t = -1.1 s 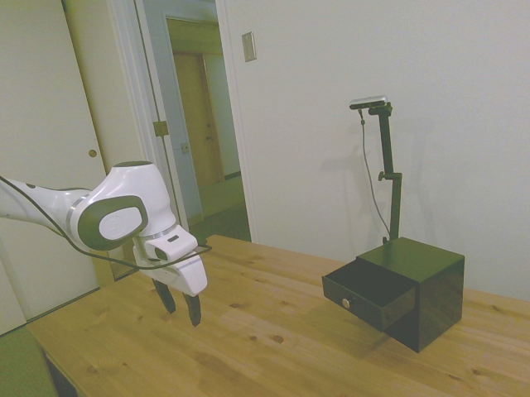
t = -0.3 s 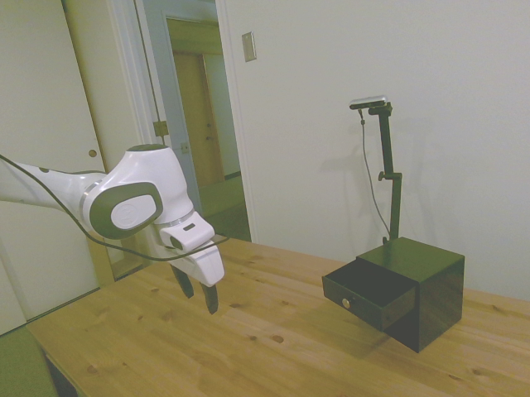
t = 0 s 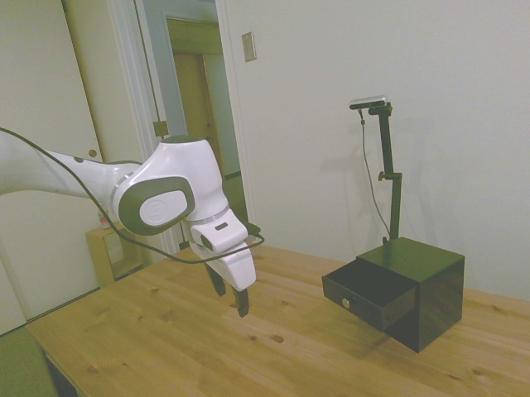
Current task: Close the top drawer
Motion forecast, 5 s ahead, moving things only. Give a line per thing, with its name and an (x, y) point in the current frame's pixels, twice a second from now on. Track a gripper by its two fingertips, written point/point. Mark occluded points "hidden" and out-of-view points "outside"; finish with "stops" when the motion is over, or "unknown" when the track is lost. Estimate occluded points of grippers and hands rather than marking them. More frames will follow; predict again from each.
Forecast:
black top drawer with round knob: (369, 294) (369, 294) (369, 294) (369, 294) (369, 294) (369, 294) (369, 294) (370, 293) (380, 287) (390, 282) (400, 276)
gripper: (241, 310)/(221, 291) (279, 326)/(260, 300) (330, 347)/(308, 314) (380, 345)/(352, 314) (382, 340)/(353, 312) (375, 336)/(354, 316) (369, 329)/(357, 317) (369, 313)/(368, 313) (380, 303)/(380, 303) (394, 301)/(394, 301) (402, 291)/(402, 291)

